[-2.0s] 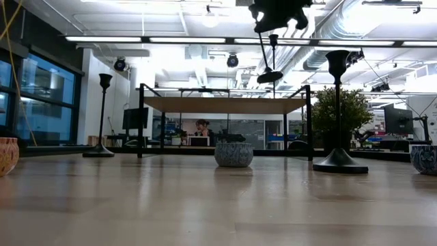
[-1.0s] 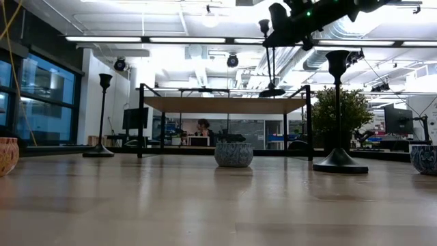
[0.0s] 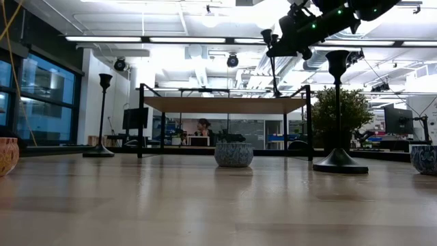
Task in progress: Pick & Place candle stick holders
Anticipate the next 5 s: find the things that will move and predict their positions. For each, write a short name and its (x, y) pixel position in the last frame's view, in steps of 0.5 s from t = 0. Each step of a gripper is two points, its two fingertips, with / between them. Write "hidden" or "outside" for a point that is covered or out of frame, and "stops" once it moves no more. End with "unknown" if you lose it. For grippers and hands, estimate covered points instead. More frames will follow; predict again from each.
robot's left gripper: outside outside outside outside outside outside (128, 6)/outside (98, 38)/(107, 35) (95, 73)/(106, 71) (87, 85)/(101, 84) (88, 87)/(101, 87)
robot's right gripper: (267, 55)/(267, 55) (269, 60)/(269, 60) (270, 63)/(271, 64) (273, 70)/(274, 70) (279, 64)/(283, 66) (301, 56)/(306, 61) (311, 42)/(314, 49) (313, 37)/(316, 44) stops

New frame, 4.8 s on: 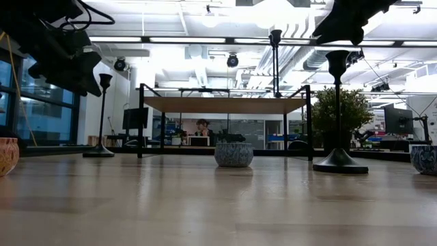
black candlestick holder: (102, 115) (102, 115) (102, 115) (102, 115) (102, 115) (102, 115) (102, 115) (102, 115) (101, 115) (99, 114) (103, 99)
robot's left gripper: (88, 86)/(101, 86) (87, 86)/(102, 86) (90, 80)/(110, 79) (94, 71)/(116, 68) (90, 74)/(114, 75) (102, 78)/(125, 79) (108, 79)/(125, 79) (109, 75)/(119, 75) (108, 77)/(115, 77) (108, 77)/(115, 77) (112, 65)/(119, 65)

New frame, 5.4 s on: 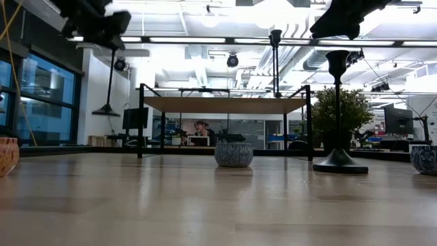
black candlestick holder: (111, 76) (113, 37) (147, 21) (175, 15) (196, 20) (216, 37) (222, 45) (225, 55) (222, 59) (225, 61) (240, 61)
robot's left gripper: (117, 39)/(124, 39) (115, 0)/outside outside outside outside (218, 0)/outside (221, 6)/(226, 2) (224, 18)/(229, 14) (224, 23)/(228, 20) (227, 26)/(231, 23) (246, 26)/(250, 23)
robot's right gripper: (310, 32)/(312, 37) (310, 32)/(312, 38) (309, 31)/(311, 36) outside/(289, 3) outside/(272, 8) (290, 2)/(293, 10) (280, 9)/(283, 17) (283, 16)/(286, 22) (282, 35)/(288, 38) stops

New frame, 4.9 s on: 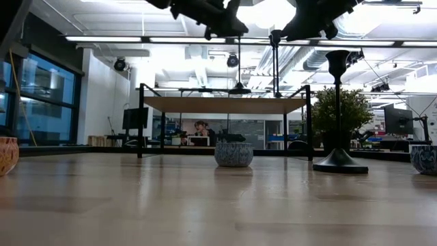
black candlestick holder: (239, 59) (245, 68) (248, 70) (248, 71) (249, 70) (249, 71) stops
robot's left gripper: (244, 24)/(248, 21) (250, 37)/(254, 35) (252, 38)/(256, 35) (254, 39)/(257, 36) (253, 38)/(257, 35) (252, 39)/(255, 36) (252, 42)/(256, 39) (252, 42)/(256, 39) (253, 42)/(257, 39) (252, 43)/(258, 38) (250, 47)/(257, 41)
robot's right gripper: (280, 37)/(286, 40) (285, 34)/(291, 38) (304, 24)/(306, 31) (305, 25)/(307, 32) (306, 26)/(307, 32) stops

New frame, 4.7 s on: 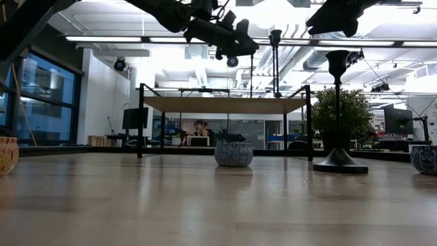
robot's left gripper: (251, 43)/(259, 37) (249, 47)/(255, 43) (237, 45)/(243, 40) (218, 32)/(223, 25) (193, 25)/(197, 17) (167, 23)/(171, 13) (154, 18)/(158, 6) (158, 13)/(161, 0) stops
robot's right gripper: (306, 27)/(308, 33) (307, 29)/(309, 35) (308, 29)/(310, 36) (310, 31)/(311, 38) (333, 39)/(332, 49) (360, 36)/(356, 49) (362, 43)/(355, 55) (362, 57)/(352, 68) (371, 47)/(351, 65) (368, 68)/(349, 84) (410, 58)/(386, 80)

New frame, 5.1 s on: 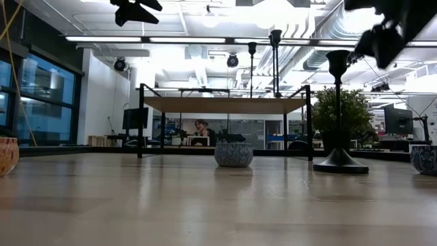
robot's right gripper: (405, 43)/(382, 68) outside/(350, 24) (383, 30)/(363, 52) (423, 20)/(395, 48) outside/(358, 22) (395, 10)/(367, 45) (366, 56)/(350, 74) (342, 74)/(331, 89) (330, 69)/(323, 84) (335, 71)/(329, 82) (329, 67)/(324, 75)

